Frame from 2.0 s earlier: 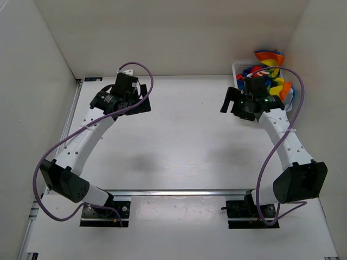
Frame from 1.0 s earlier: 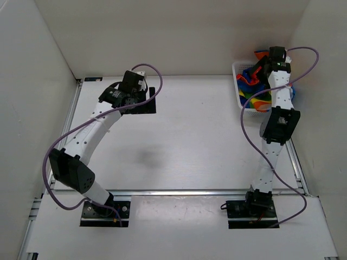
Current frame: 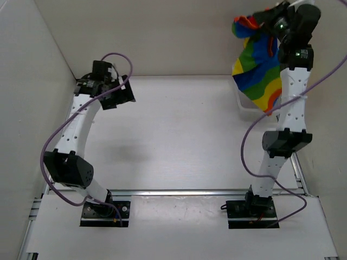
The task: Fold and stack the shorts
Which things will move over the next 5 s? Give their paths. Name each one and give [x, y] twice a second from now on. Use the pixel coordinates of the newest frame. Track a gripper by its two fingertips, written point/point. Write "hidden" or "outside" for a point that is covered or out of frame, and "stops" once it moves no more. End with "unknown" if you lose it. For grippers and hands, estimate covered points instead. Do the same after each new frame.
rainbow striped shorts: [260, 66] [184, 55] [167, 112] [166, 114] [163, 109] [176, 86] [178, 106] [178, 120] [178, 122] [176, 114] [171, 90]
robot's left gripper: [117, 106]/[134, 100] [80, 94]/[97, 83] [95, 122]/[109, 112] [118, 113]/[131, 104] [133, 107]/[134, 107] [122, 84]/[122, 84] [127, 100]/[128, 99] [116, 142]/[130, 133] [123, 142]/[125, 140] [123, 134]/[123, 134] [113, 84]/[113, 84]
robot's right gripper: [254, 14]/[254, 14] [202, 12]/[203, 12] [214, 130]/[223, 134] [185, 140]/[198, 145] [176, 139]/[185, 141] [194, 85]/[194, 85] [207, 112]/[212, 114] [214, 141]/[227, 148] [210, 151]/[219, 163] [205, 143]/[205, 143] [213, 75]/[213, 75]

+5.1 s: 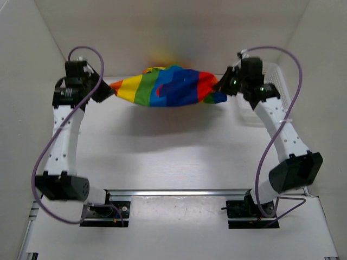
rainbow striped shorts: [171, 87] [173, 108] [177, 118] [176, 111] [187, 115] [207, 135] [240, 149] [210, 125] [173, 137] [166, 137] [168, 134]
robot's left gripper: [116, 91]/[116, 91] [119, 149]/[131, 139] [122, 161]/[132, 152] [127, 149]/[127, 149] [109, 93]/[109, 93] [43, 79]/[43, 79] [108, 108]/[108, 108] [101, 104]/[101, 104] [101, 142]/[113, 130] [117, 166]/[129, 153] [128, 177]/[140, 167]
robot's right gripper: [214, 88]/[214, 88] [217, 135]/[231, 144] [212, 150]/[221, 161] [213, 134]/[213, 134] [220, 95]/[220, 95] [243, 106]/[243, 106] [228, 108]/[228, 108] [193, 61]/[193, 61] [200, 136]/[200, 136] [213, 144]/[213, 144] [215, 129]/[215, 129]

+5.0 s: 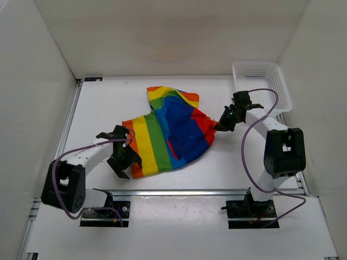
rainbow striped shorts: [168, 134] [167, 124] [163, 116] [163, 116] [163, 115] [163, 114] [161, 113] [162, 112] [162, 110] [162, 102] [166, 103]
robot's left gripper: [129, 177]/[140, 167] [127, 135]/[127, 135] [107, 137]/[120, 126] [115, 162]/[127, 151] [124, 143]/[124, 143] [123, 135]/[123, 135] [116, 146]/[126, 136] [119, 139]/[123, 136] [119, 133]/[119, 133] [106, 101]/[106, 101] [77, 74]/[77, 74]
robot's right gripper: [214, 129]/[214, 129] [211, 130]/[211, 130] [199, 127]/[213, 134] [204, 132]/[219, 138] [197, 134]/[209, 140] [194, 124]/[194, 124] [195, 125]/[195, 125] [196, 129]/[196, 129] [196, 130]/[196, 130] [198, 113]/[198, 113] [214, 95]/[214, 95]

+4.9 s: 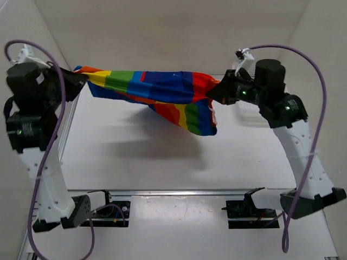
rainbow striped shorts: [163, 95] [174, 122] [156, 132] [147, 120] [147, 120] [147, 120] [140, 121] [142, 124] [146, 124] [158, 124] [163, 118]
robot's left gripper: [84, 75]/[84, 75] [67, 85]/[67, 85] [97, 68]/[97, 68] [111, 71]/[111, 71] [112, 72]/[112, 72] [110, 71]/[110, 71] [100, 71]/[113, 60] [104, 125]/[113, 118] [124, 166]/[137, 156] [140, 173]/[155, 166] [146, 135]/[146, 135]
robot's right gripper: [208, 93]/[208, 93] [237, 105]/[237, 105] [203, 100]/[203, 100] [201, 101]/[210, 104] [187, 101]/[198, 104] [191, 121]/[204, 124] [187, 134]/[201, 137] [184, 132]/[193, 135] [196, 123]/[196, 123] [205, 120]/[205, 120] [206, 122]/[206, 122]

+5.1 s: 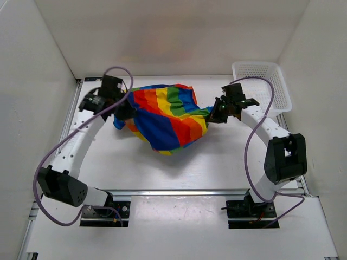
rainbow striped shorts: [164, 116] [160, 120] [160, 125] [160, 125] [160, 125] [160, 125] [160, 125] [160, 125] [160, 125] [161, 124] [161, 122]
robot's left gripper: [136, 115]/[136, 115] [118, 128]/[128, 122] [148, 173]/[159, 169] [146, 184]/[156, 181] [144, 187]/[154, 186] [147, 188]/[155, 182] [149, 187]/[156, 179] [146, 190]/[151, 183] [146, 186]/[148, 183] [147, 169]/[147, 169] [142, 163]/[142, 163]
robot's right gripper: [206, 120]/[206, 120] [202, 125]/[202, 125] [200, 126]/[210, 131] [207, 135]/[220, 139] [207, 138]/[221, 143] [207, 138]/[220, 144] [207, 138]/[220, 143] [207, 138]/[220, 143] [207, 138]/[220, 143] [208, 135]/[219, 144] [204, 136]/[204, 136]

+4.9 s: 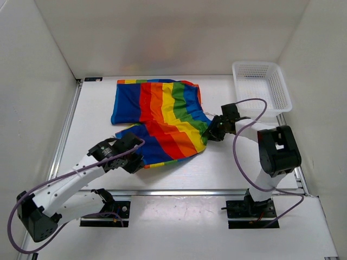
rainbow striped shorts: [161, 123] [163, 119] [169, 127] [170, 126] [170, 122] [169, 115] [173, 112] [173, 112] [168, 115] [164, 121] [162, 134]
robot's left gripper: [143, 165]/[143, 165] [136, 153]/[136, 153] [136, 156]/[136, 156] [135, 156]/[135, 156] [133, 127]/[133, 127] [130, 79]/[130, 79] [126, 85]/[138, 75] [115, 110]/[129, 100] [127, 134]/[132, 131] [119, 141]/[119, 141] [109, 147]/[116, 142]
robot's right gripper: [203, 135]/[207, 138] [211, 139]/[211, 139] [217, 155]/[230, 163] [217, 154]/[217, 154] [227, 141]/[227, 141] [219, 112]/[219, 112] [210, 89]/[225, 96] [213, 111]/[229, 118] [209, 120]/[223, 126] [210, 131]/[210, 131] [213, 129]/[230, 135]

